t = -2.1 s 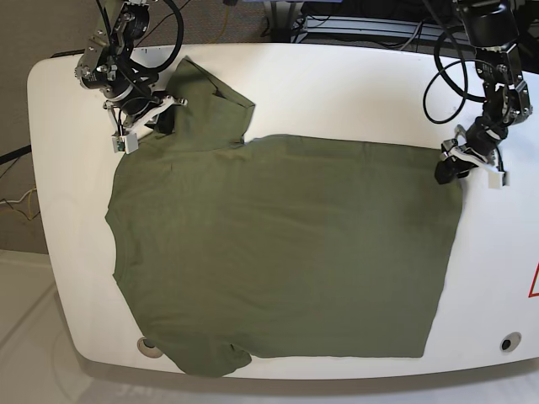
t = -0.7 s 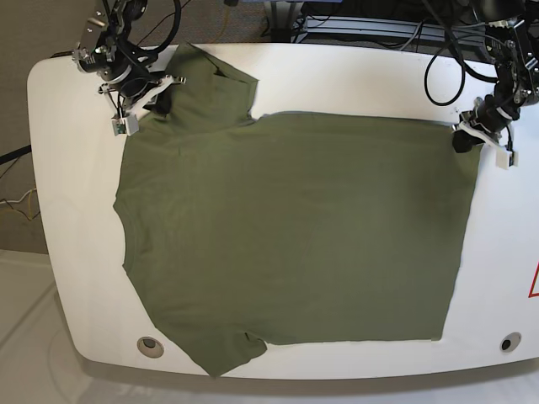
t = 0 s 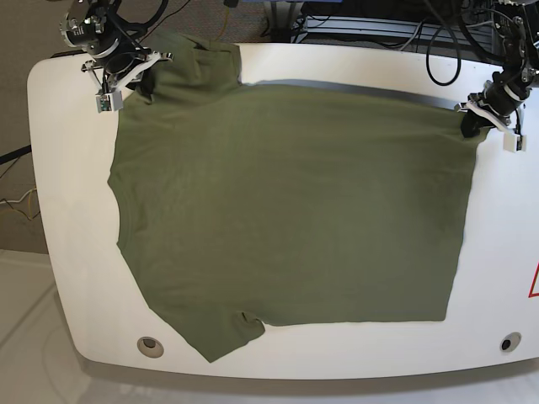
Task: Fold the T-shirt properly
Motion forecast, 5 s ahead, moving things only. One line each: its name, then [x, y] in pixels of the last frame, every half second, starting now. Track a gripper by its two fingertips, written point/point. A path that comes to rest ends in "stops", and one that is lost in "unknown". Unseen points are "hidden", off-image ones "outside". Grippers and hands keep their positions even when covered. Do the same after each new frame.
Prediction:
olive green T-shirt: [283, 197] [281, 194] [281, 197] [281, 205] [281, 214] [281, 221] [281, 227] stops
robot's left gripper: [470, 141]/[470, 141] [471, 144]/[471, 144] [463, 135]/[463, 135] [471, 161]/[471, 161] [469, 171]/[469, 171] [468, 189]/[468, 189] [470, 197]/[470, 197] [474, 197]/[473, 197] [488, 196]/[472, 201] [499, 202]/[480, 206] [499, 205]/[479, 209]
robot's right gripper: [148, 94]/[147, 94] [148, 95]/[148, 95] [151, 94]/[149, 94] [147, 130]/[146, 130] [150, 143]/[149, 143] [148, 162]/[147, 162] [157, 186]/[156, 186] [160, 189]/[158, 189] [158, 190]/[135, 190] [143, 189]/[118, 188] [118, 183]/[93, 178]

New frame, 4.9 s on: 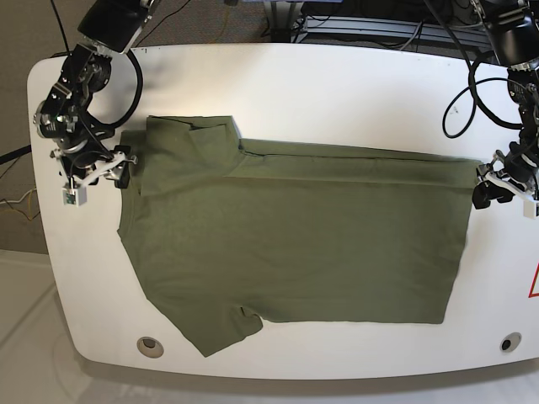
robot's left gripper: [500, 206]/[480, 210] [498, 198]/[478, 202] [499, 190]/[479, 194] [502, 188]/[483, 191] [499, 186]/[479, 189] stops
robot's right gripper: [122, 188]/[97, 184] [115, 152]/[90, 146] [119, 144]/[95, 138] [127, 139]/[104, 132] [140, 136]/[119, 128] [145, 140]/[125, 131] [147, 144]/[128, 135] [155, 145]/[137, 136] [170, 154]/[154, 146] [162, 145]/[162, 144] [163, 150]/[162, 150]

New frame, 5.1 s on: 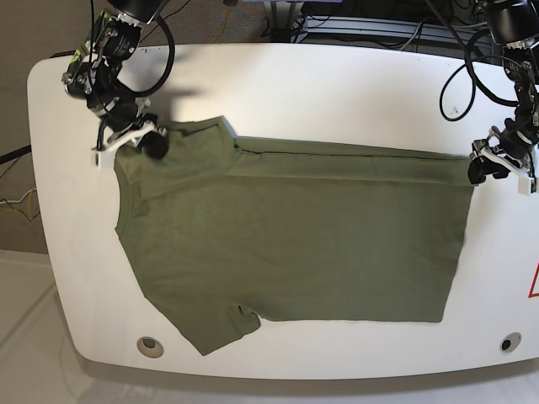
olive green T-shirt: [281, 231] [288, 235] [292, 238] [298, 241] stops
robot's left gripper: [496, 183]/[476, 186] [493, 181]/[473, 185] [493, 180]/[473, 184] [491, 179]/[471, 182] [490, 176]/[471, 179] stops
robot's right gripper: [160, 158]/[159, 158] [165, 185]/[164, 185] [186, 199]/[185, 198] [203, 233]/[202, 232] [208, 251]/[207, 251] [217, 244]/[205, 240] [211, 246]/[197, 242] [209, 259]/[188, 258] [159, 230]/[136, 230] [169, 197]/[144, 198] [184, 194]/[163, 191]

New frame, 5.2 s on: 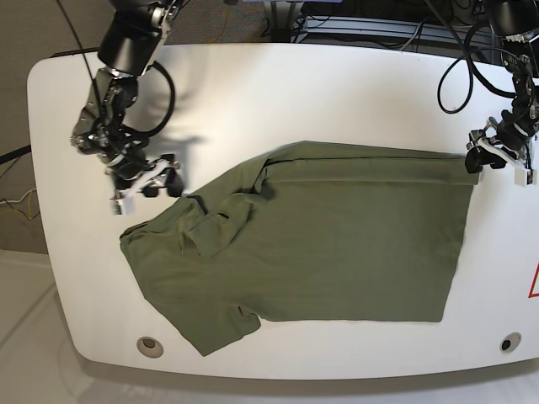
robot's left gripper: [493, 172]/[472, 176] [490, 168]/[470, 171] [485, 167]/[465, 170] [485, 168]/[465, 171] [484, 166]/[464, 169] [484, 167]/[464, 171] [482, 167]/[462, 171] [471, 169]/[461, 171] [477, 175]/[459, 179] [478, 201]/[458, 208] [475, 192]/[461, 196]
robot's right gripper: [174, 197]/[153, 196] [166, 201]/[146, 199] [174, 211]/[155, 207] [174, 214]/[158, 207] [185, 221]/[168, 216] [194, 226]/[177, 221] [211, 229]/[193, 224] [189, 228]/[172, 222] [194, 224]/[182, 220] stops

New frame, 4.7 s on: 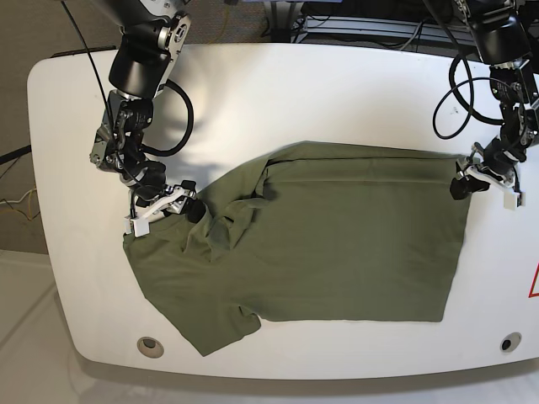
robot's left gripper: [476, 196]/[458, 201] [472, 184]/[456, 188] [471, 200]/[451, 205] [452, 194]/[429, 194] [456, 192]/[434, 194] [461, 189]/[439, 192] [457, 190]/[434, 192] [457, 188]/[434, 190] [459, 189]/[435, 191] [456, 191]/[432, 193] [453, 188]/[428, 189]
robot's right gripper: [198, 223]/[179, 218] [190, 217]/[189, 217] [188, 218]/[187, 218] [177, 226]/[175, 225] [188, 219]/[187, 218] [187, 231]/[186, 231] [192, 244]/[191, 243] [199, 246]/[198, 246] [184, 251]/[165, 243] [178, 255]/[152, 248] [181, 251]/[153, 248]

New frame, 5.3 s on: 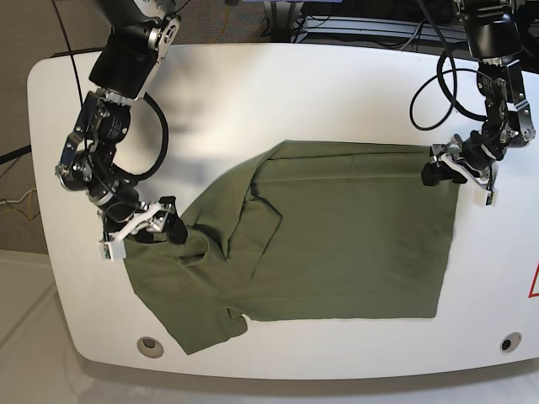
robot's left gripper: [455, 186]/[430, 187] [455, 187]/[430, 187] [456, 186]/[431, 187] [456, 186]/[431, 187] [455, 187]/[430, 188] [455, 190]/[430, 191] [455, 187]/[430, 188] [455, 186]/[430, 188] [455, 187]/[430, 188] [439, 187]/[414, 188] [443, 212]/[415, 209]
robot's right gripper: [180, 243]/[152, 241] [184, 204]/[154, 204] [199, 179]/[168, 185] [181, 188]/[150, 190] [150, 227]/[123, 221] [164, 243]/[133, 247] [162, 209]/[133, 209] [159, 205]/[130, 206] [156, 208]/[128, 209] [182, 203]/[153, 206] [178, 211]/[147, 217]

